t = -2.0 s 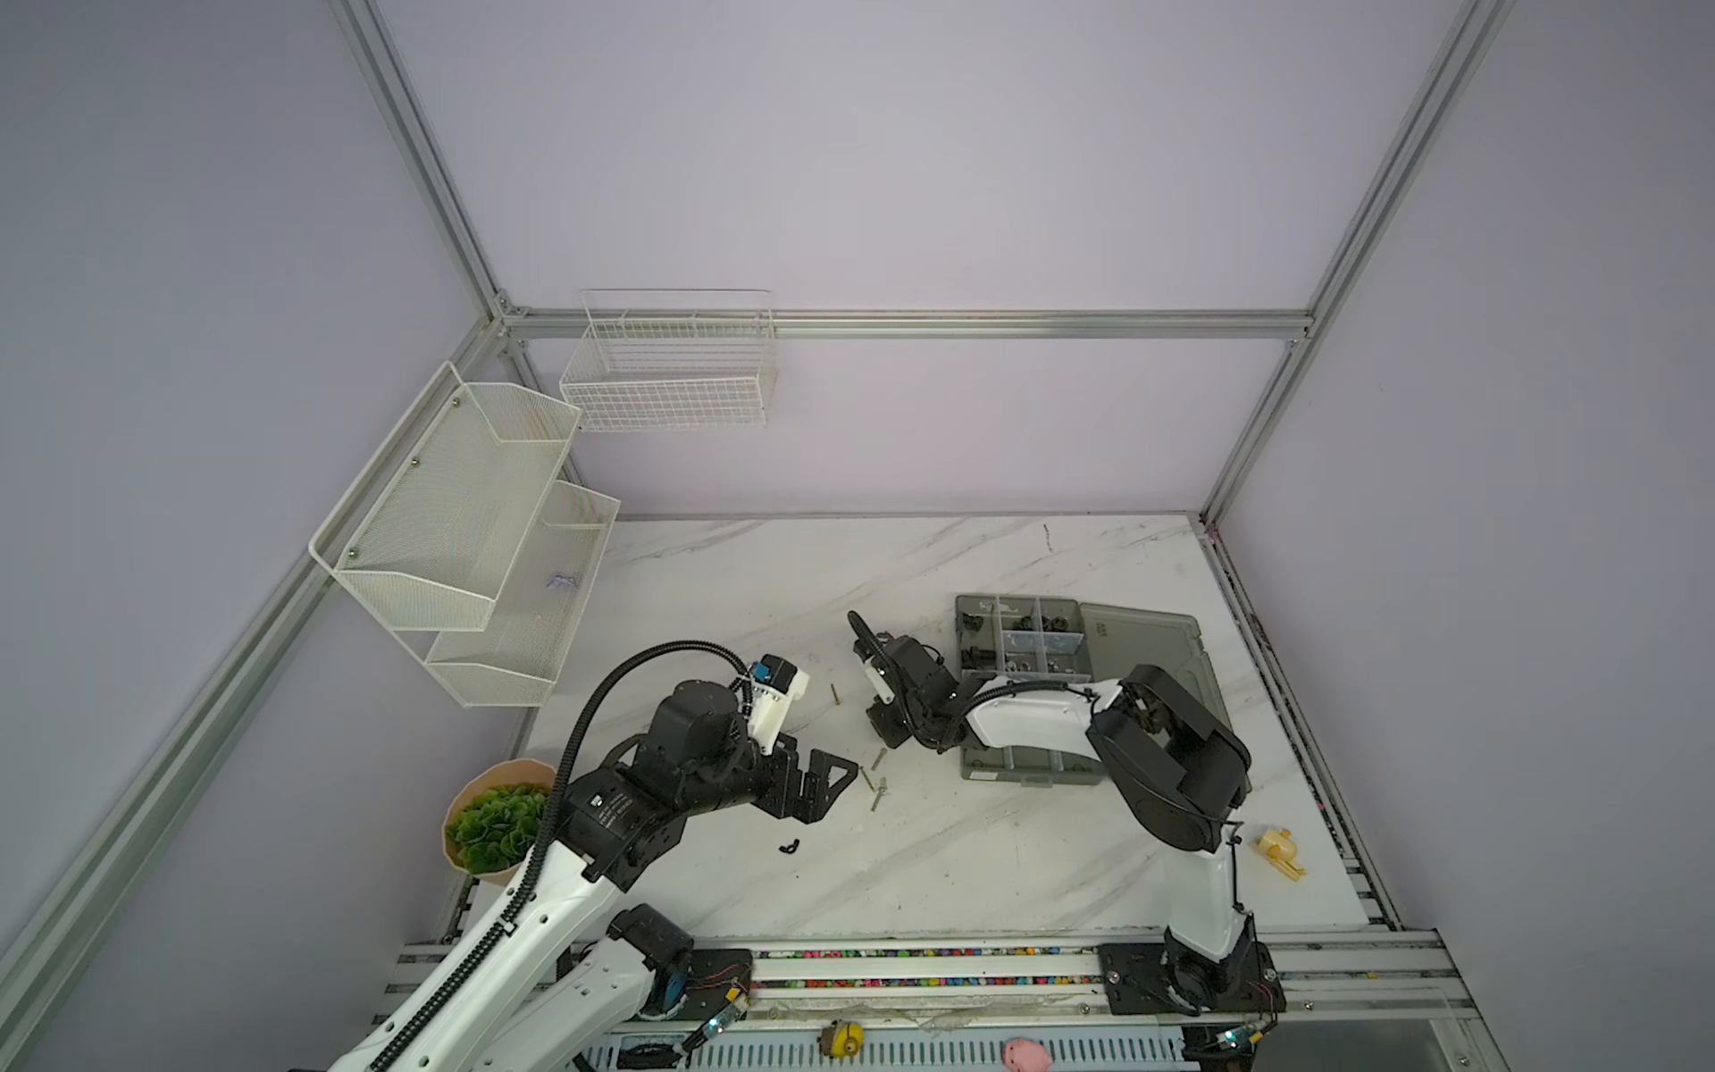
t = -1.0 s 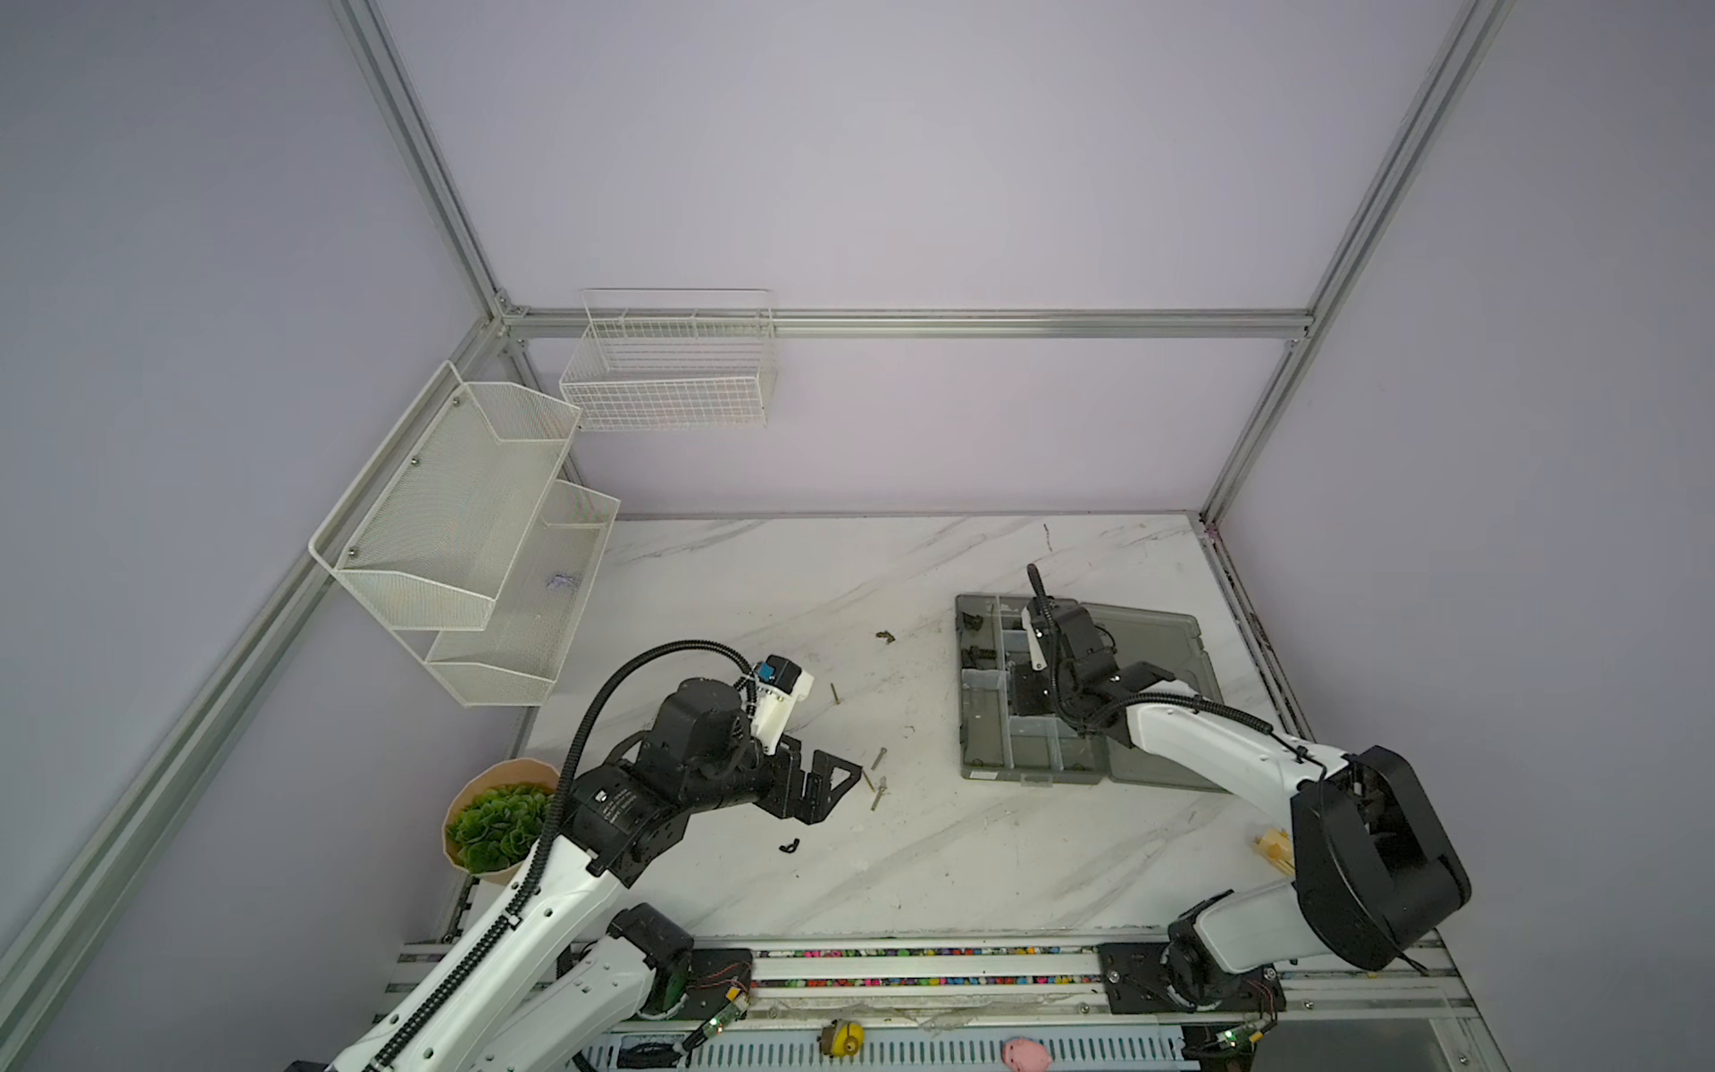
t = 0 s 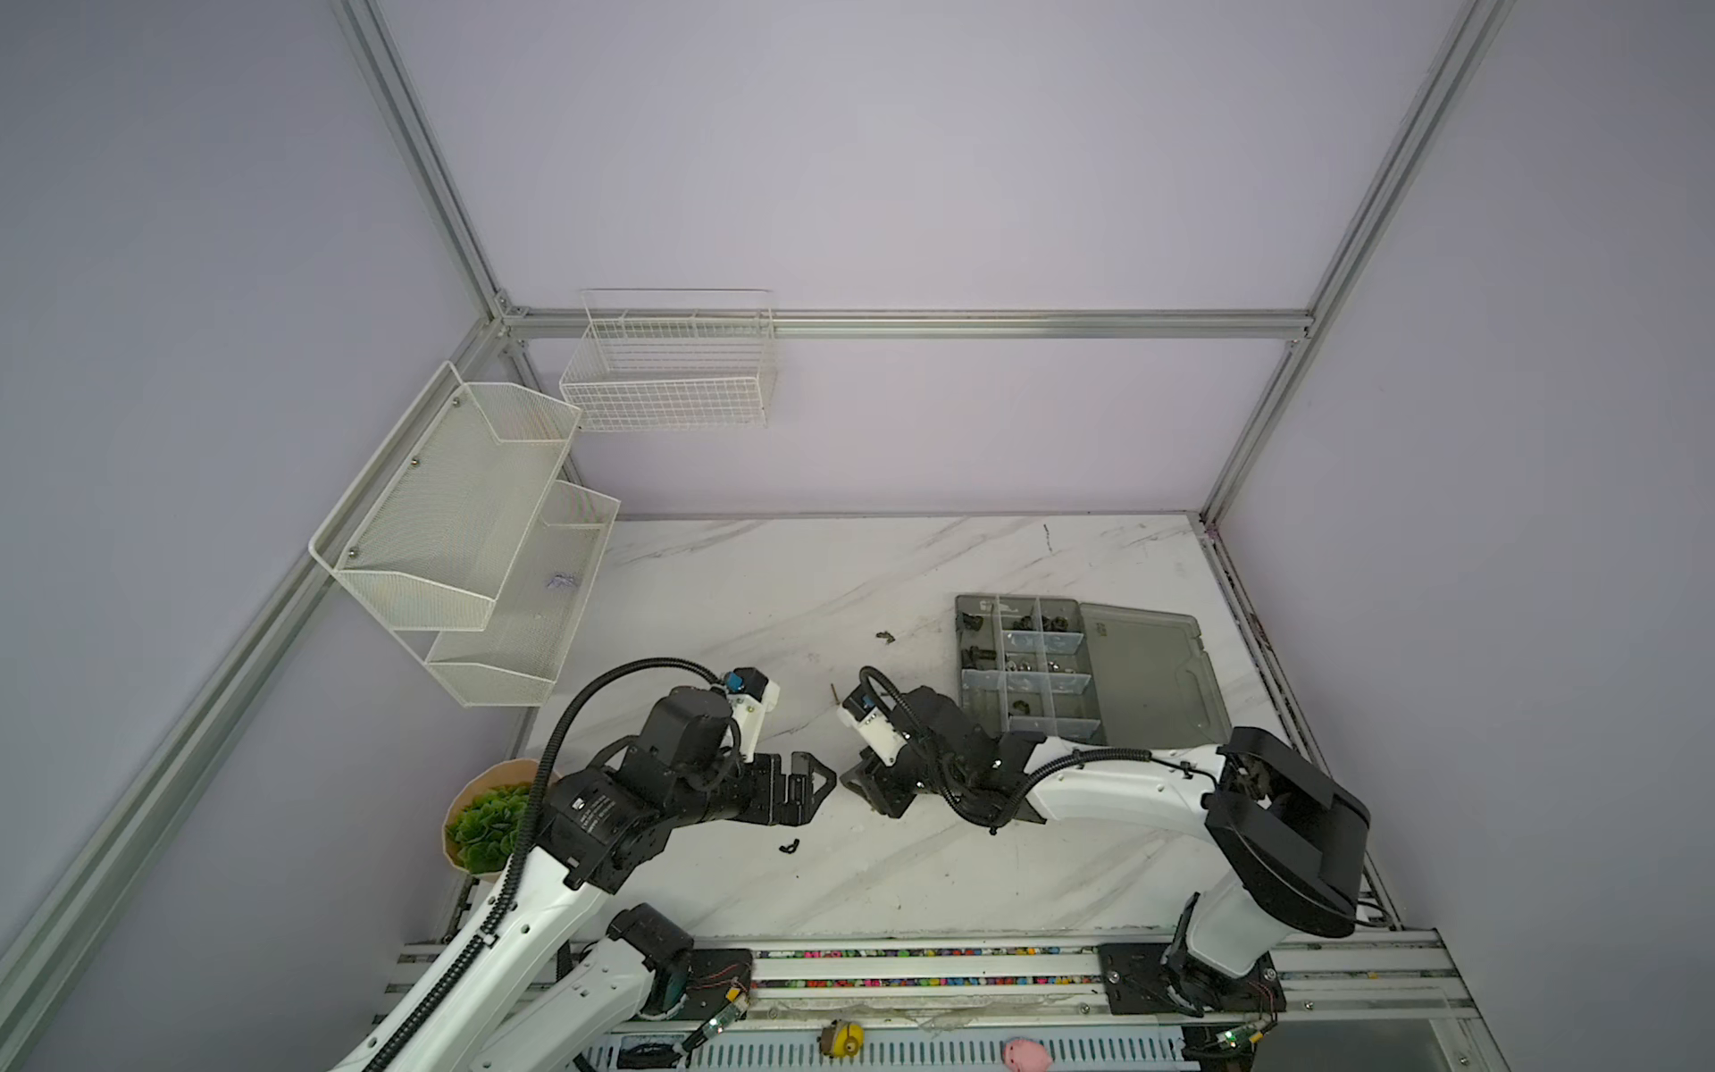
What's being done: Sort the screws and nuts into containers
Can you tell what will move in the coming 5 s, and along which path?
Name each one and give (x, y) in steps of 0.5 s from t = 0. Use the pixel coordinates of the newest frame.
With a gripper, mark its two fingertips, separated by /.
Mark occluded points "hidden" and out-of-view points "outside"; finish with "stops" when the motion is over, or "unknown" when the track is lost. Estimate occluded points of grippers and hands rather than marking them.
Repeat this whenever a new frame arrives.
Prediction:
black wing nut: (788, 847) (788, 847) (788, 847) (790, 847) hidden hidden hidden hidden hidden (1021, 708) (1021, 708)
robot's left gripper: (769, 775)/(834, 780) (708, 856)/(774, 835) (703, 864)/(769, 842) (699, 861)/(766, 839) (723, 831)/(789, 813) (792, 767)/(853, 776) (804, 752)/(860, 770) stops
robot's right gripper: (843, 781)/(861, 759) (794, 851)/(807, 821) (787, 856)/(799, 826) (784, 841)/(786, 837) (816, 789)/(817, 787) (845, 729)/(846, 728) (927, 671)/(928, 670) (1018, 683)/(1019, 683) (1028, 682)/(1035, 682) (1032, 652)/(1077, 648) (888, 711)/(920, 696)

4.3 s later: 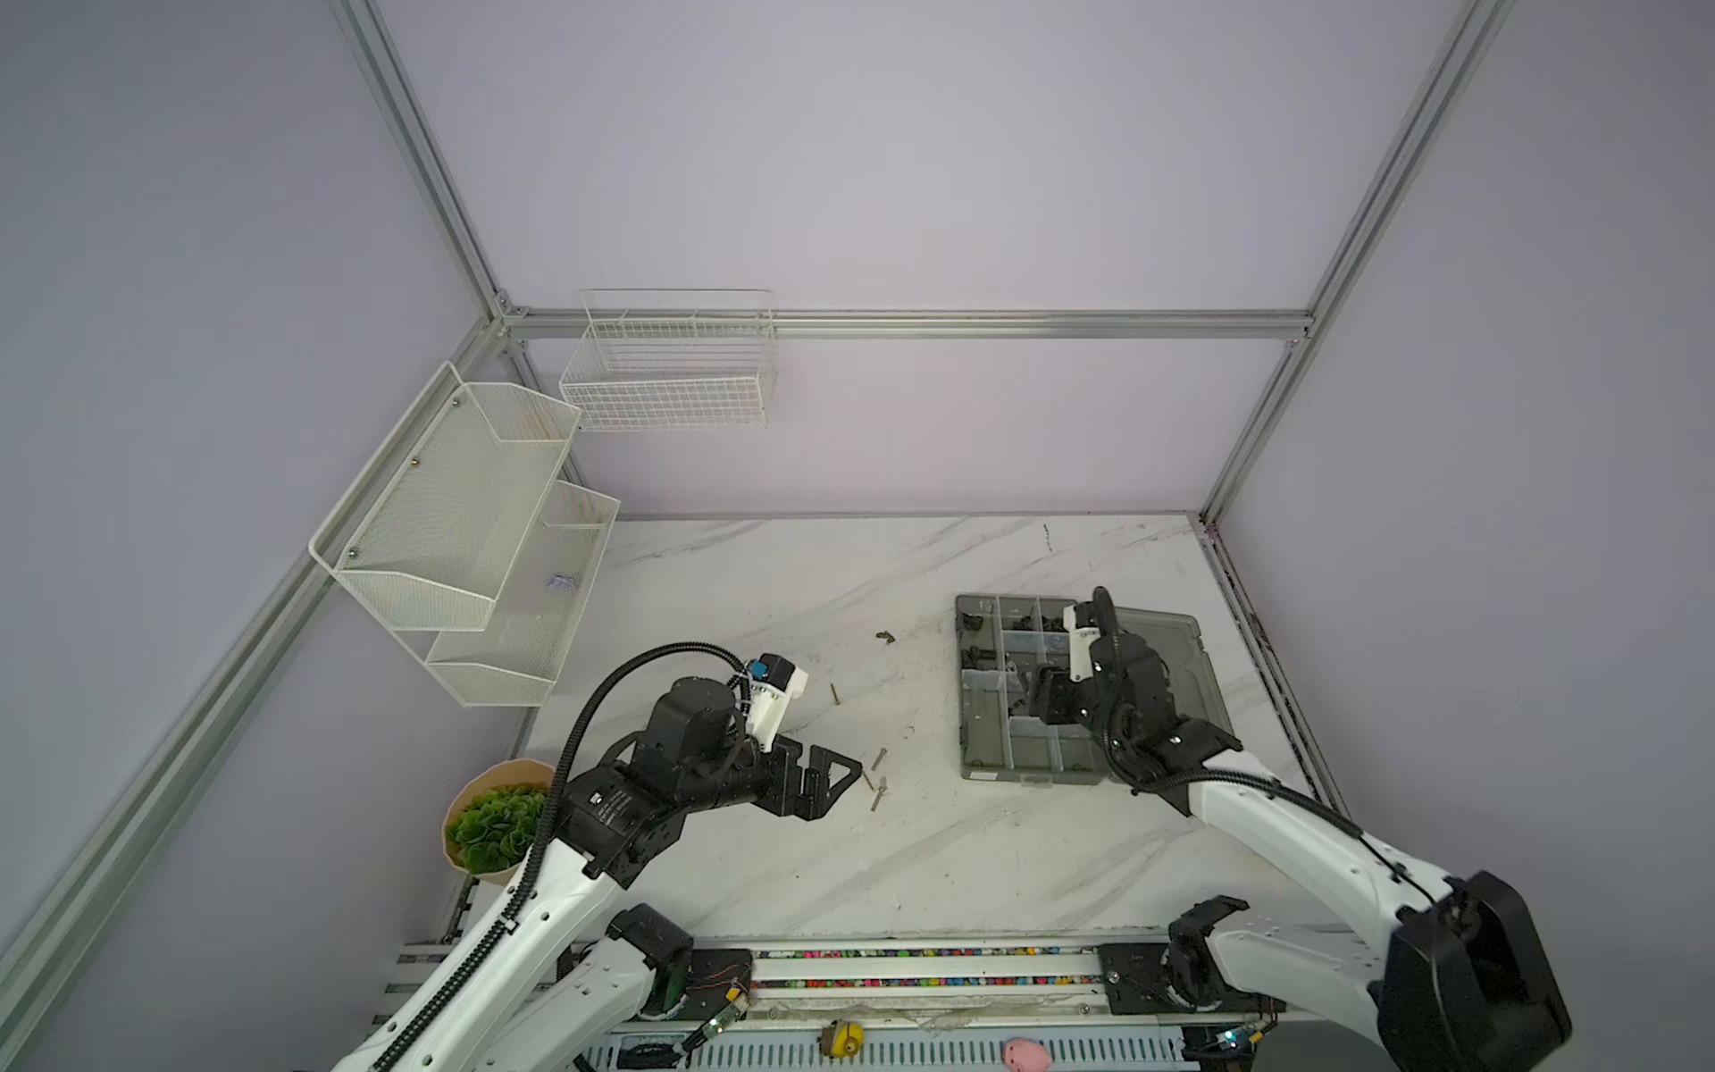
robot's right gripper: (1023, 669)/(1064, 668) (949, 691)/(982, 680) (881, 744)/(908, 738) (875, 756)/(895, 753) (881, 745)/(891, 743) (887, 746)/(901, 744) (896, 754)/(913, 750) (903, 778)/(928, 771) (896, 796)/(933, 780) (892, 814)/(919, 799) (883, 812)/(891, 807)

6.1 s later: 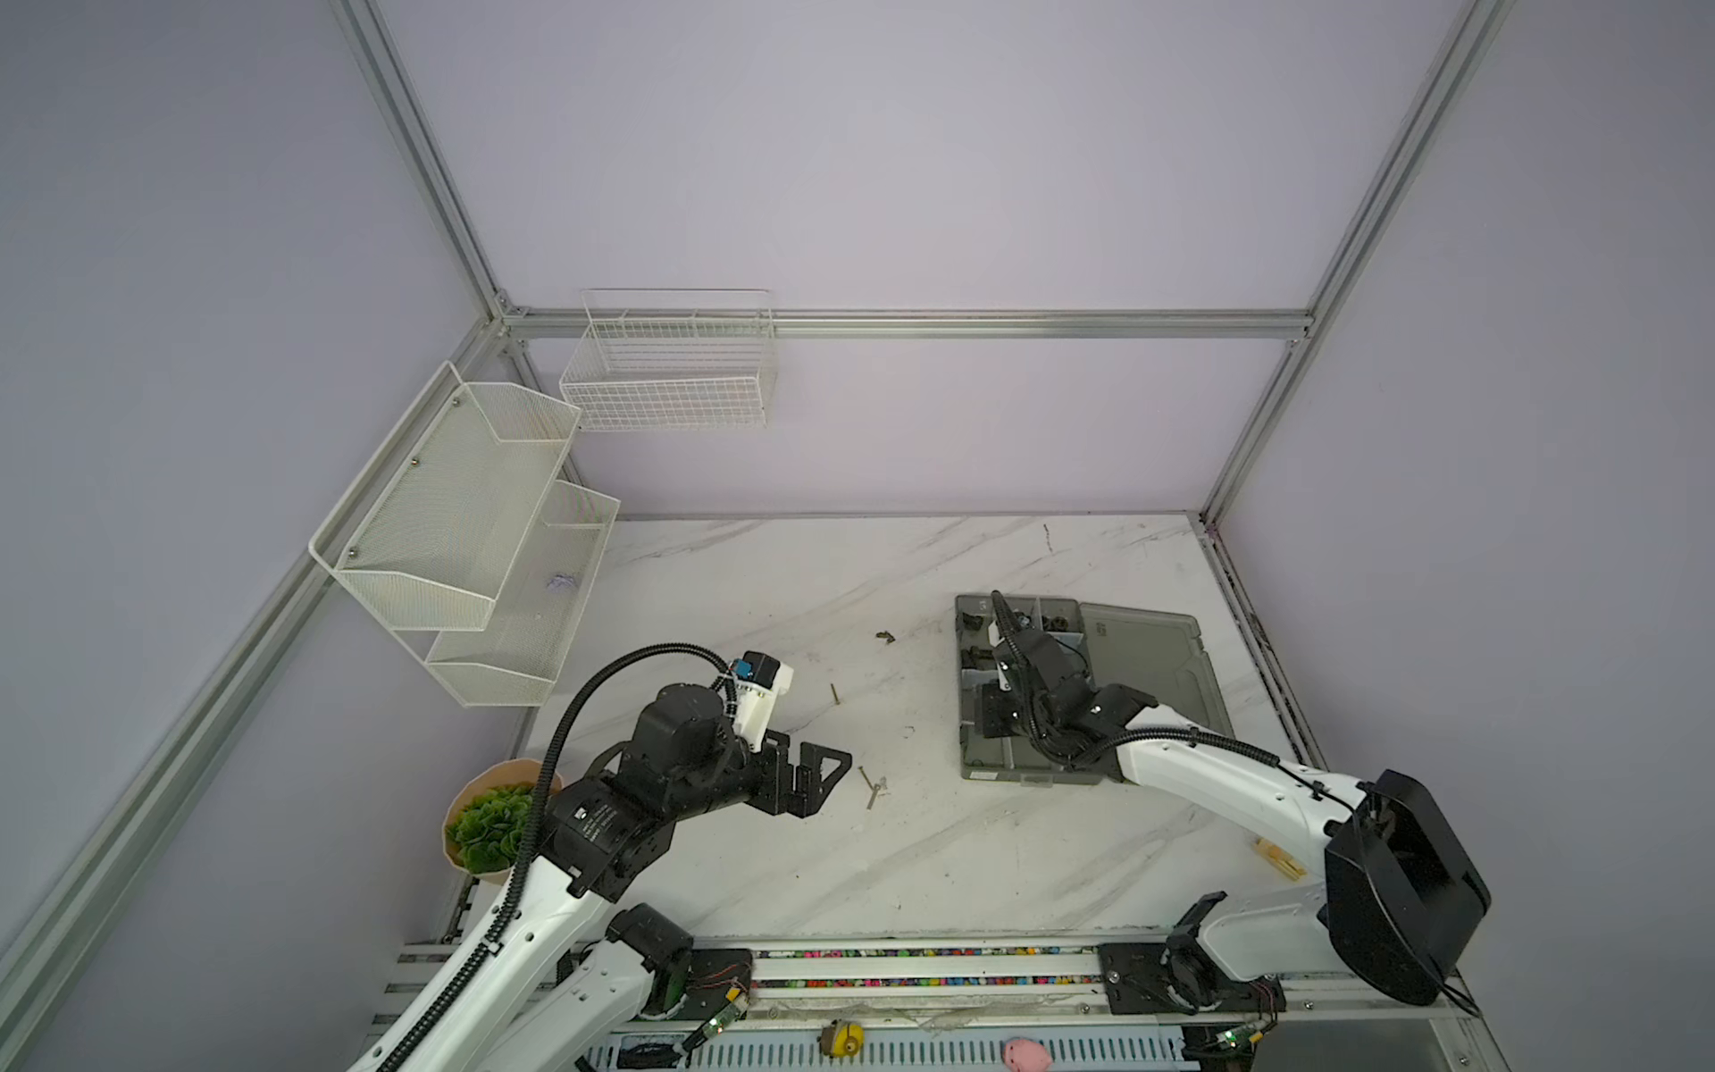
robot's right gripper: (982, 699)/(982, 699) (944, 695)/(963, 690) (872, 807)/(894, 799) (868, 798)/(892, 791) (879, 792)/(899, 787) (895, 796)/(910, 791) (893, 788)/(913, 780) (893, 774)/(893, 774) (942, 711)/(942, 711) (983, 709)/(990, 708) (939, 714)/(961, 707)

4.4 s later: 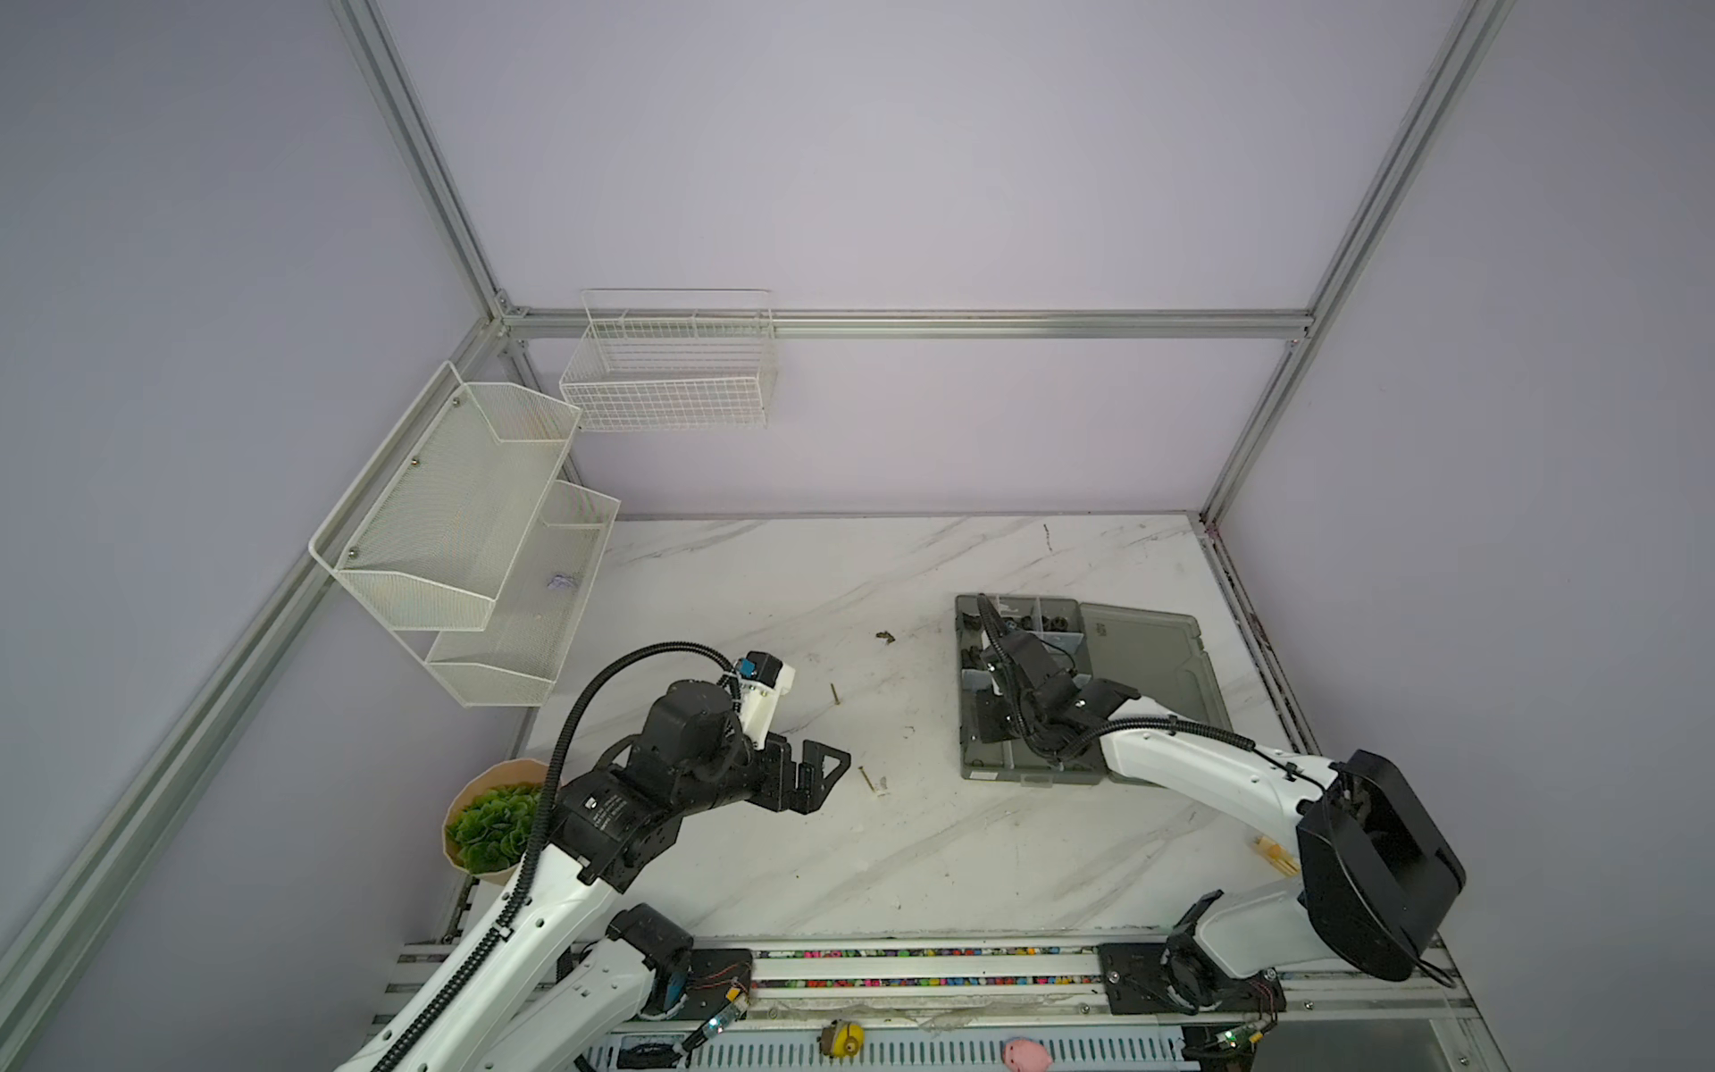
robot's left gripper: (789, 743)/(849, 760) (788, 743)/(848, 760) (787, 742)/(847, 760) (787, 742)/(846, 760) (786, 742)/(846, 759) (786, 742)/(846, 759) (807, 750)/(862, 769) (822, 754)/(869, 783) (804, 746)/(857, 771) (771, 739)/(834, 755) (768, 740)/(832, 755)
robot's right gripper: (986, 705)/(986, 705) (961, 710)/(983, 705) (865, 791)/(885, 778) (852, 771)/(871, 761) (868, 765)/(870, 764) (956, 655)/(960, 654) (1070, 678)/(1073, 679) (1080, 681)/(1085, 682) (1007, 674)/(1030, 673) (847, 700)/(868, 693) (820, 691)/(839, 685)

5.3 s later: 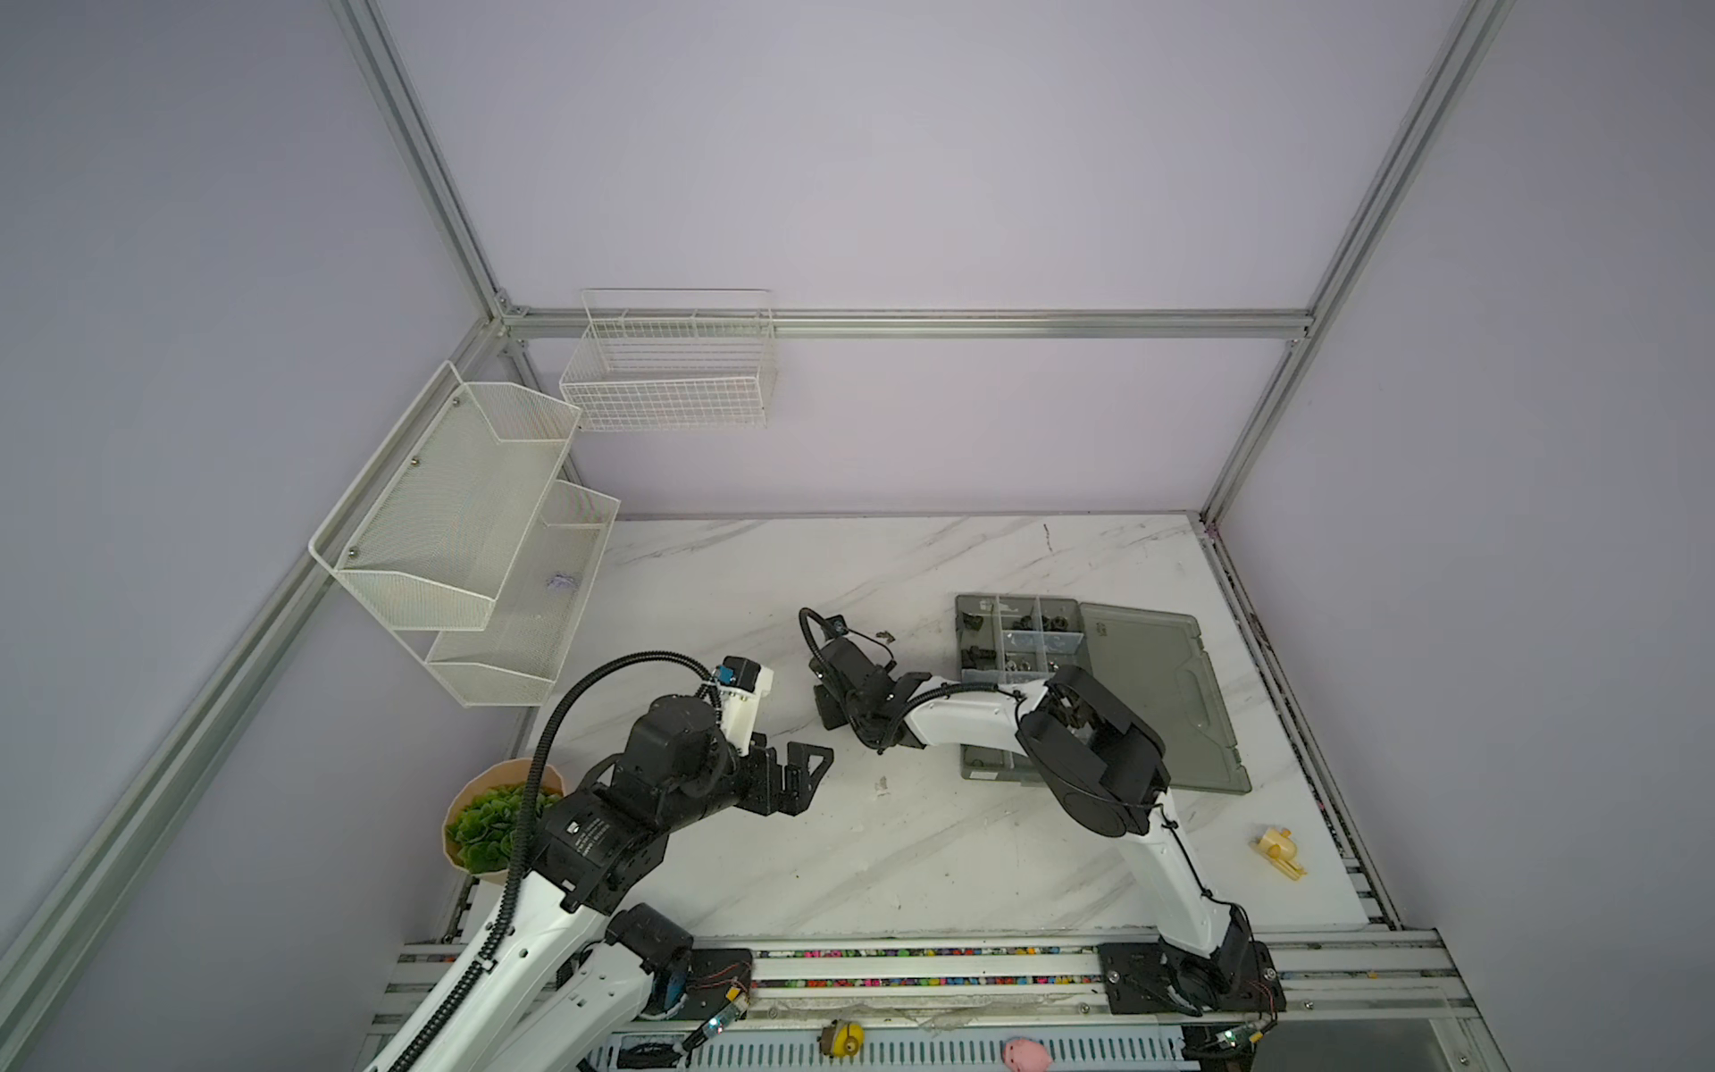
robot's left gripper: (768, 740)/(832, 755) (767, 741)/(831, 754) (768, 741)/(832, 755) (769, 742)/(833, 755) (769, 742)/(833, 754) (767, 741)/(831, 753) (700, 718)/(776, 709) (627, 713)/(699, 693) (638, 692)/(706, 682) (643, 678)/(711, 668) (643, 678)/(712, 668)
robot's right gripper: (830, 690)/(838, 688) (859, 705)/(859, 705) (1007, 622)/(1007, 622) (1061, 675)/(1061, 675) (1063, 663)/(1087, 668) (1106, 623)/(1173, 640) (1127, 678)/(1195, 695) (1110, 645)/(1178, 659) (1080, 659)/(1143, 660) (1086, 617)/(1149, 622) (1088, 617)/(1151, 623)

